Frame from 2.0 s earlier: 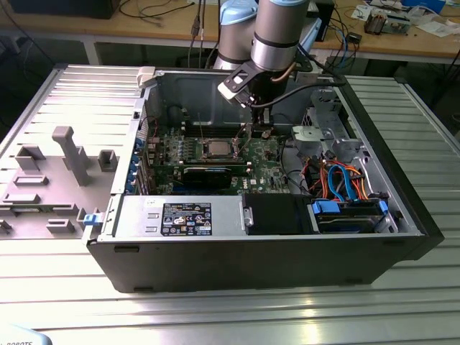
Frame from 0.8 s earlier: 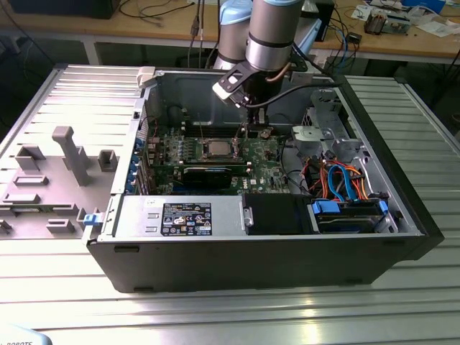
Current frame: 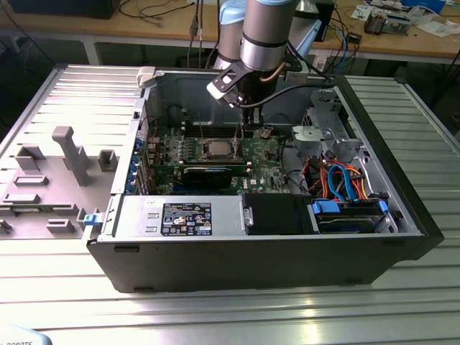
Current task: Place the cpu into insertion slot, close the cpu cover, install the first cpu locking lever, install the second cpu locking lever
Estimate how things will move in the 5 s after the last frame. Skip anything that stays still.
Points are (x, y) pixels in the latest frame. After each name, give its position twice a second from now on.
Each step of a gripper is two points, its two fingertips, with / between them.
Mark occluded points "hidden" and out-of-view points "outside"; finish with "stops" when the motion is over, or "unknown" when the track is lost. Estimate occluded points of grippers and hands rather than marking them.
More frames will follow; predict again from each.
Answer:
metal CPU socket cover: (238, 138) (237, 138) (237, 138) (236, 138) (231, 140) (222, 146) stops
thin metal locking lever: (239, 142) (239, 142) (238, 142) (237, 141) (232, 144) (222, 152) stops
gripper: (247, 136)/(247, 136) (246, 137)/(246, 137) (245, 138)/(245, 137) (243, 138)/(243, 138) (242, 138)/(242, 138) (240, 138)/(240, 138) (237, 139)/(237, 138) (230, 140)/(230, 140) (220, 141)/(220, 141) (213, 143)/(213, 143) (212, 145)/(212, 145)

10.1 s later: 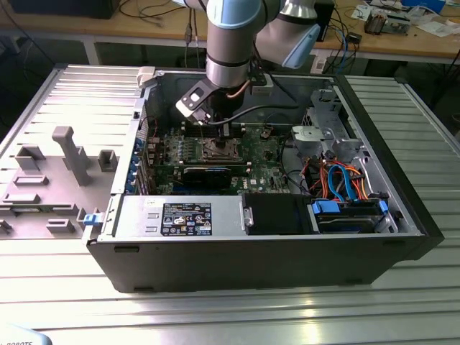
gripper: (221, 146)/(221, 146) (221, 146)/(221, 146) (221, 146)/(221, 146) (221, 146)/(221, 146) (221, 146)/(221, 146) (221, 143)/(221, 143) (222, 140)/(222, 140) (222, 137)/(222, 137) (222, 133)/(222, 133) (222, 129)/(222, 129) (222, 129)/(222, 129)

